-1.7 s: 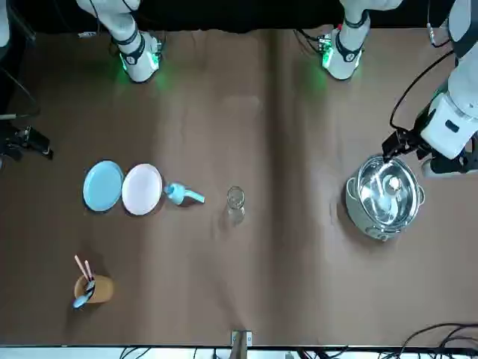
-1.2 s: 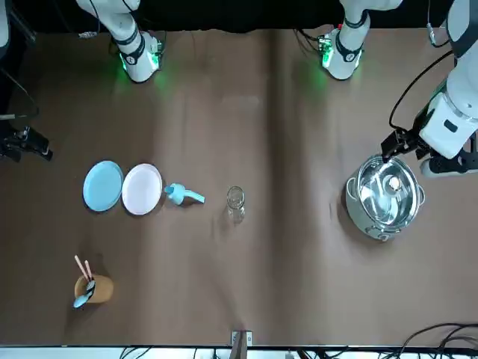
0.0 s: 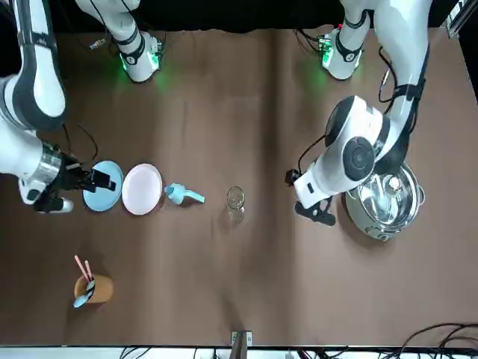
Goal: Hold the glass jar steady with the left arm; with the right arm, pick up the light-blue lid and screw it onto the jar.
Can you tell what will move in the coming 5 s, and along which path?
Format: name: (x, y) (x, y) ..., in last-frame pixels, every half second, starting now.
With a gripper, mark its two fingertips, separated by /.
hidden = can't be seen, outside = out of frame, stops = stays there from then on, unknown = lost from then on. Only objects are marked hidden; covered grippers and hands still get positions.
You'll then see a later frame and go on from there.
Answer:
left gripper: (115, 185)/(113, 188) (133, 187)/(132, 189) (152, 188)/(151, 190) (168, 189)/(167, 191) (174, 189)/(174, 192) (177, 190)/(177, 192) (179, 191)/(179, 193) (181, 191)/(181, 193) (181, 191)/(181, 193) (181, 191)/(181, 193) (175, 194)/(176, 196)
right gripper: (287, 176)/(290, 184) (278, 182)/(281, 198) (270, 188)/(273, 212) (262, 192)/(264, 224) (255, 194)/(252, 223) (250, 194)/(247, 222) (247, 194)/(244, 221) (244, 193)/(241, 220) (239, 194)/(237, 221) (236, 195)/(234, 220) (235, 196)/(233, 220)

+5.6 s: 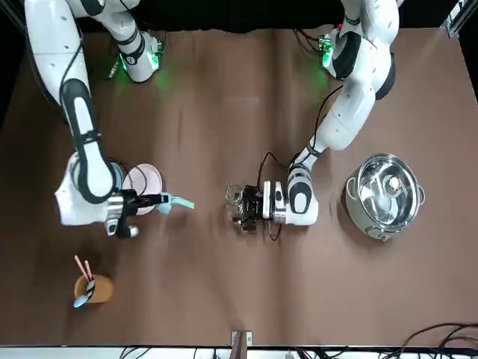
light-blue lid with strap: (170, 203) (149, 195) (150, 187) (163, 183) (199, 189) (227, 193) (235, 195) stops
left gripper: (168, 198)/(169, 200) (148, 192)/(149, 195) (151, 185)/(150, 188) (166, 183)/(163, 186) (202, 190)/(198, 188) (230, 195)/(227, 190) (239, 196)/(236, 191) stops

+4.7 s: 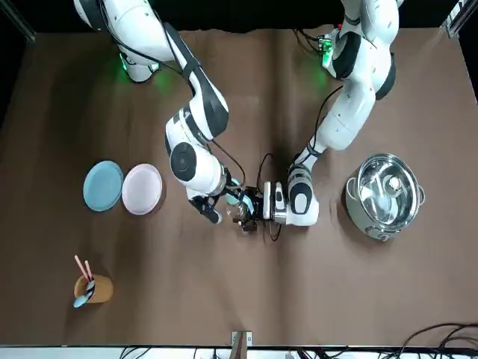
left gripper: (242, 197)/(238, 191) (243, 197)/(239, 191) (243, 199)/(240, 193) (243, 201)/(240, 194) (242, 203)/(241, 194) (240, 203)/(243, 193) (238, 203)/(246, 191) (236, 203)/(247, 190) (236, 203)/(247, 190) (233, 202)/(245, 193) (232, 202)/(242, 198)

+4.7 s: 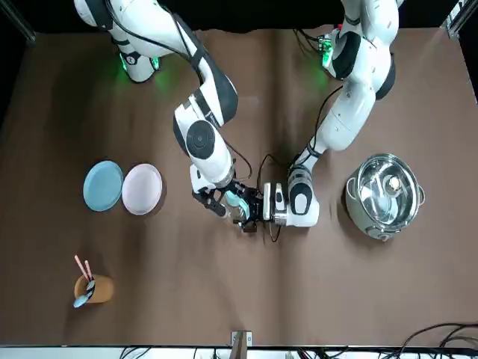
light-blue lid with strap: (237, 199) (236, 200) (235, 202) (234, 202) (230, 203) (227, 203) (226, 203) (225, 203) (227, 203) (229, 203) (232, 203)
left gripper: (232, 202)/(244, 194) (232, 202)/(241, 200) (232, 202)/(236, 205) (234, 202)/(228, 208) (232, 205)/(219, 214) (229, 208)/(215, 218) (227, 209)/(213, 219) (225, 209)/(211, 219) (228, 209)/(214, 219) (229, 209)/(217, 220) (232, 209)/(221, 220)

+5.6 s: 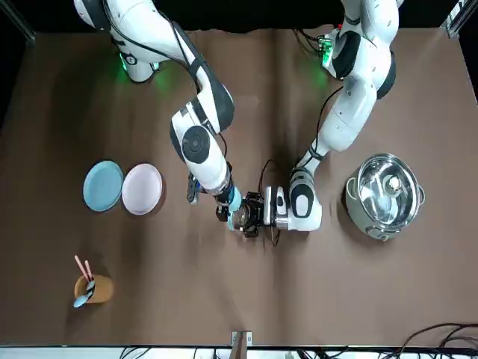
left gripper: (233, 209)/(223, 220) (234, 209)/(224, 220) (236, 209)/(227, 219) (236, 208)/(229, 217) (224, 213)/(218, 220) (212, 217)/(208, 223) (177, 216)/(173, 222) (141, 215)/(136, 221) (111, 212)/(107, 217) (88, 208)/(85, 211) (80, 205)/(78, 209)

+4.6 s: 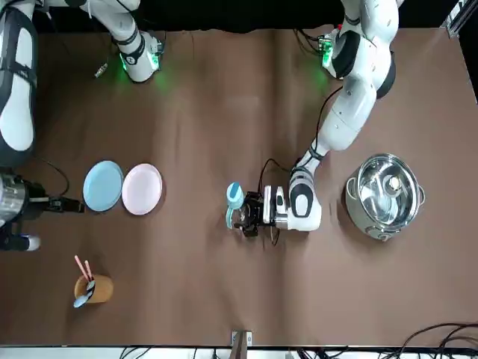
light-blue lid with strap: (235, 201) (235, 201) (235, 201) (235, 201) (235, 202) (238, 205) (240, 211) stops
clear glass jar: (238, 210) (238, 210) (238, 210) (238, 210) (238, 211) (240, 214) (241, 218) stops
left gripper: (84, 207)/(81, 210) (79, 205)/(77, 208) (78, 204)/(76, 207) (77, 203)/(74, 207) (74, 201)/(72, 205) (69, 195)/(67, 199) (67, 192)/(65, 195) (62, 186)/(61, 190) (54, 170)/(52, 174) (57, 165)/(56, 169) (55, 162)/(54, 166)
right gripper: (236, 202)/(234, 226) (236, 202)/(234, 226) (236, 202)/(234, 226) (236, 202)/(234, 226) (236, 202)/(235, 226) (238, 204)/(237, 228) (248, 206)/(245, 231) (260, 209)/(257, 236) (270, 203)/(272, 234) (284, 196)/(290, 221) (310, 168)/(311, 183)

